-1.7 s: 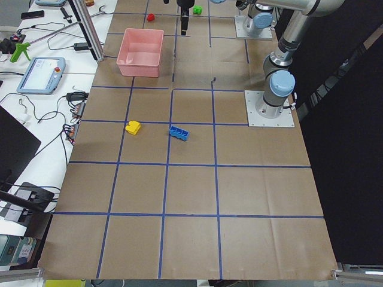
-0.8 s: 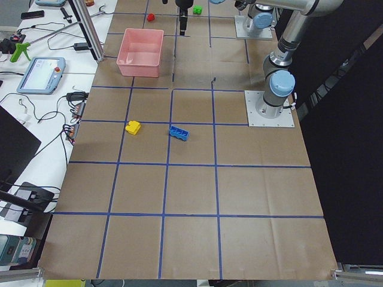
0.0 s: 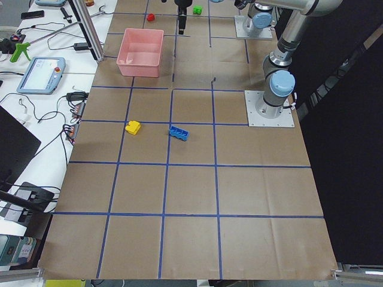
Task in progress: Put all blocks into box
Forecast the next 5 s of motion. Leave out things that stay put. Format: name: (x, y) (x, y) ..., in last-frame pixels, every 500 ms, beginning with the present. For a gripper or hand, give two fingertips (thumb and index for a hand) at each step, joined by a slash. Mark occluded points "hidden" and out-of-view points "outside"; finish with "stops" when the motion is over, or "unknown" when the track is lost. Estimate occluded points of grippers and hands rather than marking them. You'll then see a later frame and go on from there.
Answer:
blue block: (178, 133) (178, 133) (178, 133) (178, 133) (178, 133) (178, 133) (178, 133) (178, 133) (171, 123) (163, 113) (152, 84)
human hand: outside (2, 38)/(5, 39) (4, 36)/(8, 38) (8, 35)/(12, 36) (12, 33)/(16, 34) stops
robot's left gripper: (181, 35)/(181, 22) (181, 34)/(181, 22) (179, 41)/(179, 29) (179, 72)/(182, 57) (174, 105)/(181, 90) (168, 121)/(177, 107) (173, 132)/(181, 118) (180, 140)/(187, 126) (182, 139)/(187, 131) (171, 129)/(175, 124) (154, 87)/(157, 83)
robot's right gripper: outside outside outside outside outside (198, 6)/outside (198, 11)/(200, 4) (198, 13)/(200, 6) (198, 14)/(200, 8) (198, 14)/(200, 9) (195, 9)/(197, 4)

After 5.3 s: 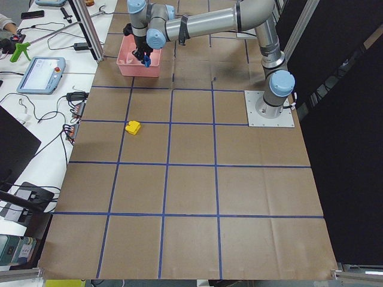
yellow block: (133, 127) (133, 127) (133, 127) (133, 127) (133, 127) (133, 127) (133, 127) (133, 127) (133, 127) (133, 127) (134, 109)
green block: hidden hidden hidden hidden (159, 17) (155, 30) (151, 43) (150, 48) stops
robot's left gripper: (145, 65)/(149, 62) (141, 49)/(145, 46) (135, 53)/(144, 45) (138, 76)/(147, 65) (144, 96)/(153, 84) (137, 110)/(149, 99) (131, 123)/(143, 113) (129, 130)/(140, 120) (129, 133)/(140, 123) (130, 133)/(139, 124) (131, 127)/(139, 119)
robot's right gripper: outside outside outside (172, 1)/outside (159, 23)/(160, 18) (150, 42)/(151, 37) (149, 38)/(150, 30) (153, 14)/(156, 7) outside (152, 0)/outside (150, 7)/(145, 1)

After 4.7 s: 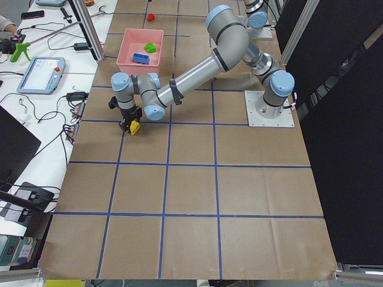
yellow block: (133, 127) (135, 100) (136, 74) (138, 57) (139, 62) (140, 65) stops
red block: (150, 17) hidden hidden hidden hidden hidden hidden (142, 7) (144, 22) (145, 38) hidden
robot's left gripper: (131, 133)/(139, 125) (132, 119)/(139, 111) (136, 84)/(141, 77) (141, 57)/(142, 49) (142, 53)/(143, 41) (150, 41)/(150, 29) (164, 32)/(165, 20) (172, 31)/(173, 20) stops
robot's right gripper: (151, 3)/outside (150, 10)/(144, 4) (152, 16)/(144, 13) (156, 20)/(148, 17) (154, 21)/(150, 19) (148, 15)/(145, 14) (144, 1)/outside (143, 10)/(143, 7) (147, 33)/(148, 30) (145, 41)/(147, 35) (144, 34)/(147, 27)

